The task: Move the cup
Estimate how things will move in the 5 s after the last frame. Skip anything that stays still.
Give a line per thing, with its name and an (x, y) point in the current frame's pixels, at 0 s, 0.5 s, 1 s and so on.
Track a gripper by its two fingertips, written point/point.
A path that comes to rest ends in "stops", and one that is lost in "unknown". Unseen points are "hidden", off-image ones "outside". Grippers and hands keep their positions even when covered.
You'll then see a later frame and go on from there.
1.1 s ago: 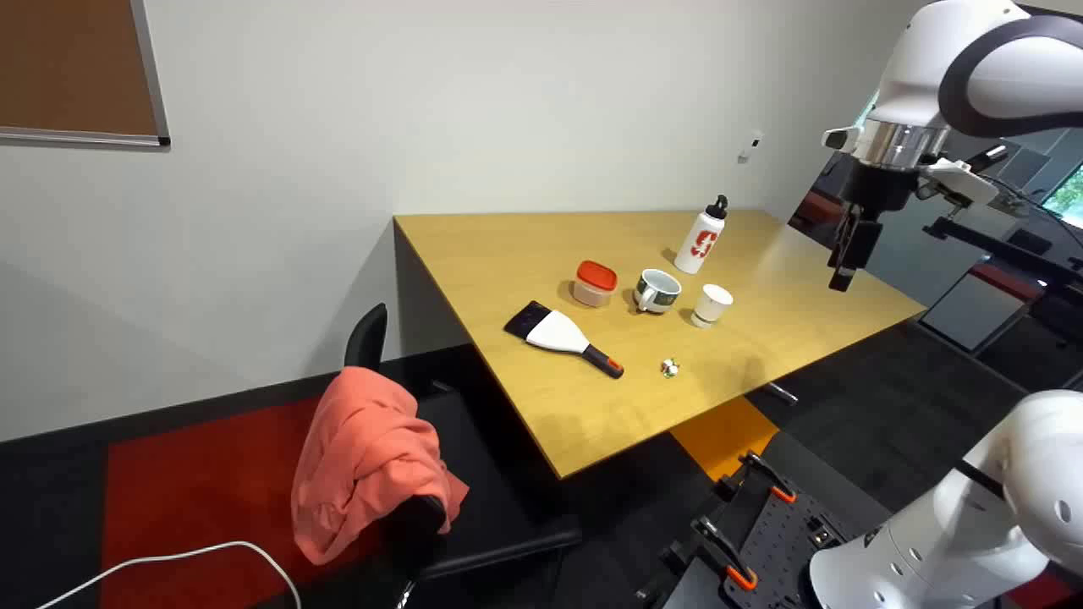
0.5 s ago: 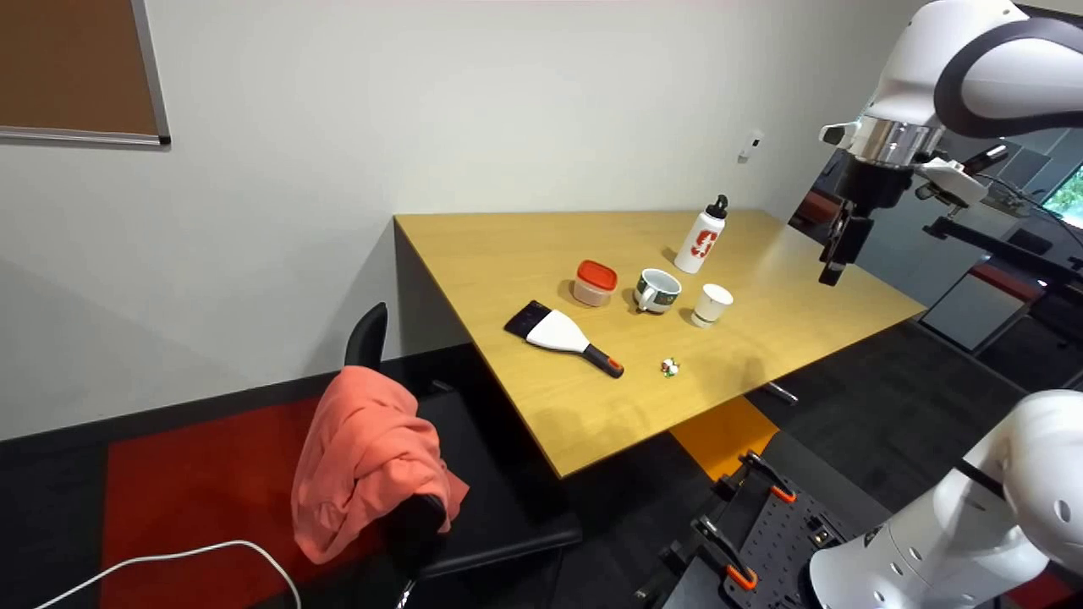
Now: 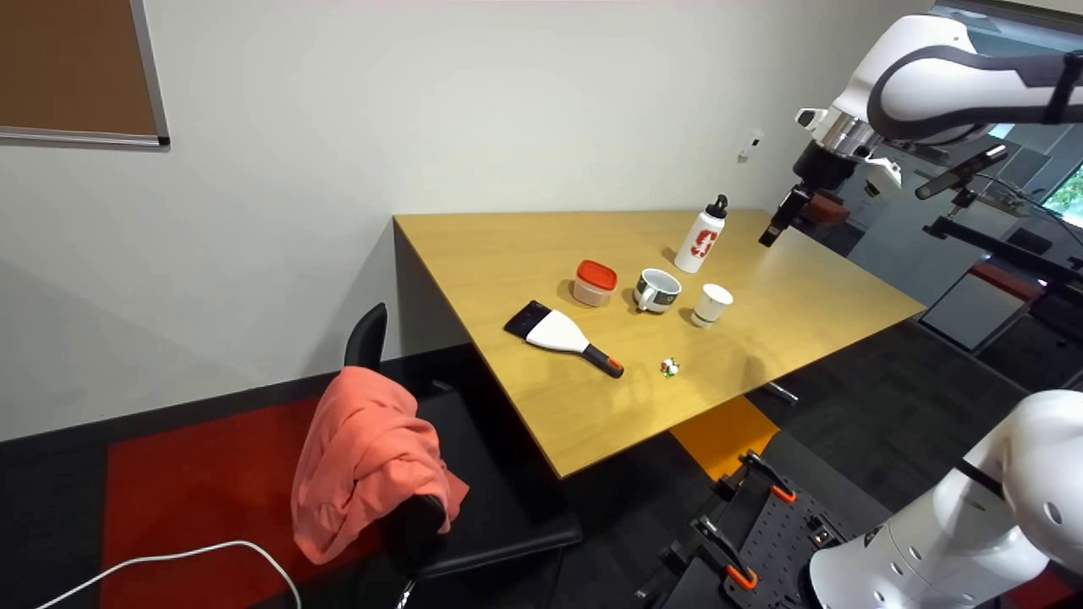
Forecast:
gripper: (773, 230)/(764, 244) (762, 220)/(750, 231) (761, 220)/(748, 231) (724, 227)/(705, 234) (704, 245)/(684, 252) (701, 255)/(681, 261) (695, 256)/(674, 261) (673, 269)/(650, 271) (664, 279)/(641, 281) (655, 284)/(635, 285) (644, 286)/(637, 286)

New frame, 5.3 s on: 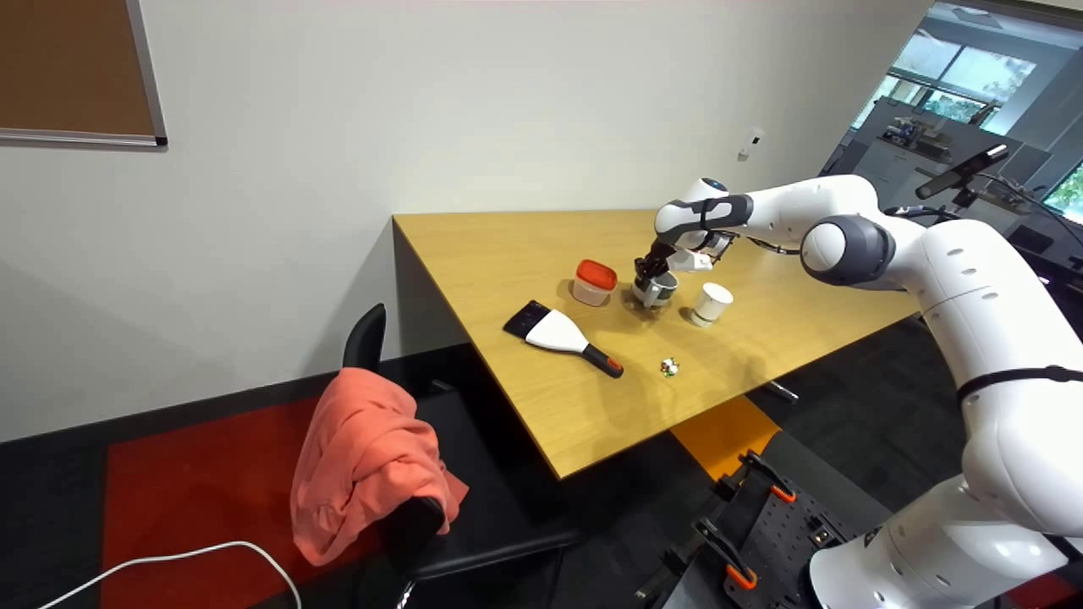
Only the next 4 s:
green and white mug: (655, 289) (651, 290) (638, 296) (637, 306) (639, 313) (633, 317) (619, 320) (614, 325) (614, 328)
gripper: (641, 285)/(638, 285) (638, 287)/(636, 287) (625, 294)/(623, 295) (624, 312)/(622, 314) (633, 321)/(633, 323) (634, 326)/(634, 328) (616, 328)/(615, 331) (607, 337)/(606, 340) (612, 323)/(609, 333)

